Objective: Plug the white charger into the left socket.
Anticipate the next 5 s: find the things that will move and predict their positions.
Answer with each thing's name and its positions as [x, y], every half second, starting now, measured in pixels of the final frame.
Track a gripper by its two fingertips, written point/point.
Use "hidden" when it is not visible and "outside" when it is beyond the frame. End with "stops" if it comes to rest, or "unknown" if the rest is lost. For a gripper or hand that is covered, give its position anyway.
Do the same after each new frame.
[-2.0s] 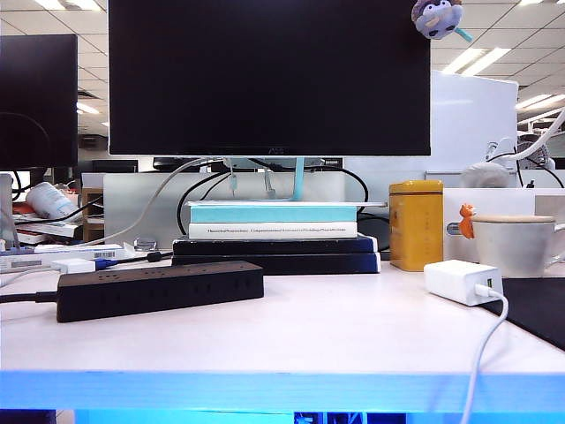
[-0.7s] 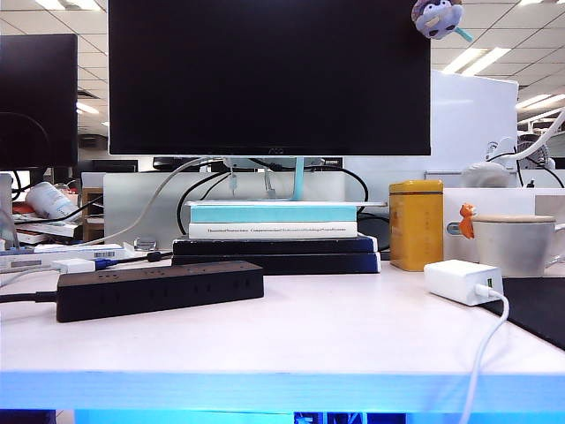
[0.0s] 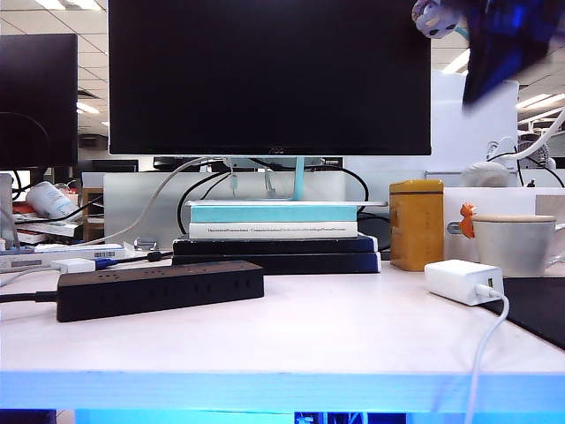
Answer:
white charger: [463, 282] [463, 282] [463, 282] [438, 255] [357, 154] hidden hidden hidden hidden hidden hidden
robot's right gripper: [464, 108]/[467, 109] [430, 243]/[492, 247] [431, 276]/[489, 275] [440, 277]/[474, 276] [353, 171]/[383, 191] outside/[283, 32] outside outside outside outside outside

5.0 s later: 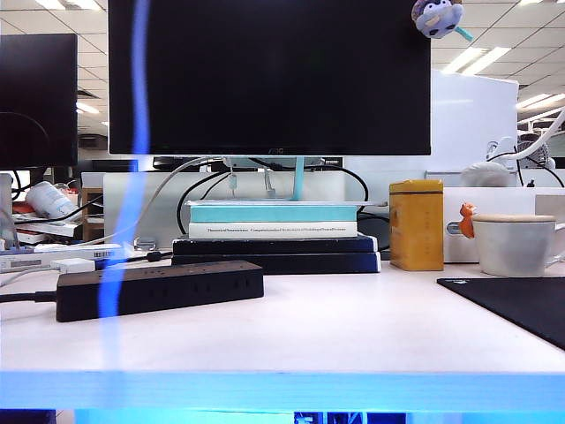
white charger: hidden hidden [176, 18] [193, 99] [187, 164] [191, 198] [193, 211] [194, 215] [194, 219] [195, 222] [195, 226]
robot's left gripper: outside outside [180, 26]/[185, 7] [201, 116]/[204, 102] [192, 189]/[199, 181] [197, 215]/[204, 210] [199, 229]/[207, 225] [199, 228]/[206, 226] [201, 238]/[208, 236] [201, 240]/[208, 237] [201, 243]/[209, 241]
robot's right gripper: outside outside outside outside/[275, 39] [245, 104]/[255, 133] [218, 130]/[228, 145] [215, 162]/[225, 174] [194, 167]/[206, 178] [194, 172]/[208, 183] [198, 182]/[211, 191] [199, 185]/[210, 193]

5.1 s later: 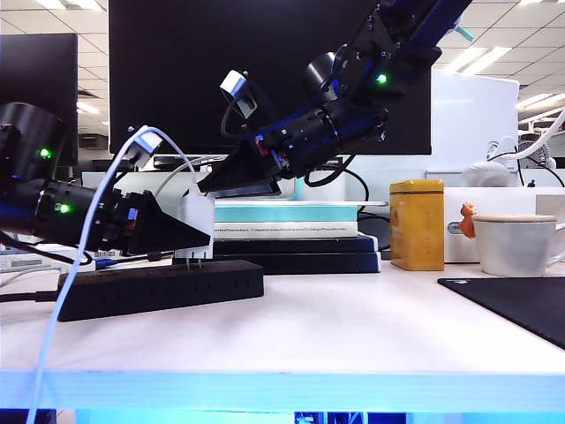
white charger: [195, 227] [194, 230] [194, 233] [193, 234] [192, 236] stops
robot's left gripper: [199, 246]/[208, 244] [197, 251]/[206, 251] [198, 254]/[207, 254] [198, 255]/[206, 256] [196, 257]/[205, 258] [202, 257]/[211, 259] [200, 257]/[209, 259] [199, 259]/[208, 260] [196, 258]/[206, 259] [190, 256]/[202, 257] [172, 272]/[195, 271]
robot's right gripper: [198, 185]/[210, 193] [182, 195]/[192, 199] [191, 205]/[195, 206] [187, 208]/[192, 208] [182, 214]/[187, 213] [186, 220]/[191, 219] [187, 221]/[192, 221] [188, 223]/[193, 224] [185, 224]/[194, 224] [189, 224]/[193, 224] [190, 225]/[194, 225]

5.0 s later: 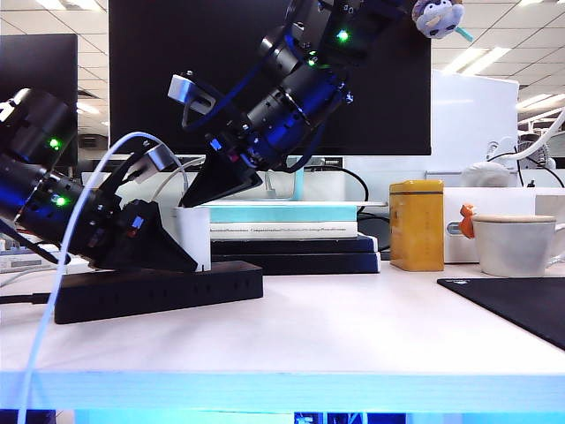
robot's left gripper: [172, 272]/[195, 271] [159, 242]/[183, 239] [151, 217]/[176, 215] [119, 199]/[150, 204] [116, 200]/[132, 203] [146, 187]/[146, 187] [149, 175]/[150, 175] [149, 173]/[149, 173] [60, 166]/[60, 167] [21, 90]/[22, 90] outside
robot's right gripper: [190, 225]/[194, 225] [189, 225]/[194, 225] [187, 223]/[192, 223] [187, 216]/[194, 216] [186, 216]/[193, 216] [186, 215]/[193, 215] [179, 208]/[197, 209] [178, 176]/[197, 179] [185, 106]/[203, 113] [201, 73]/[214, 80] outside

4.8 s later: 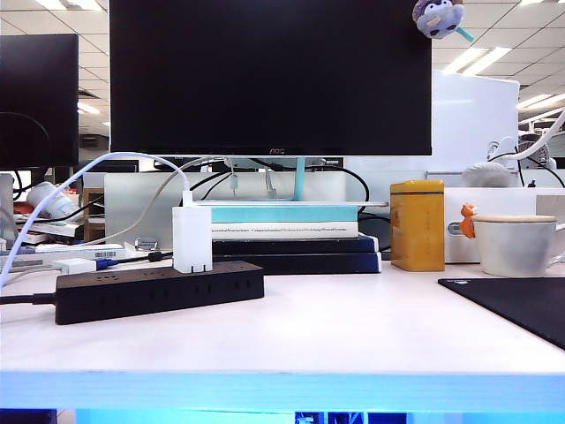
robot's right gripper: outside outside outside [475, 32]/[477, 34] [521, 247]/[524, 247] [548, 304]/[552, 304] [547, 282]/[550, 282] outside outside outside outside

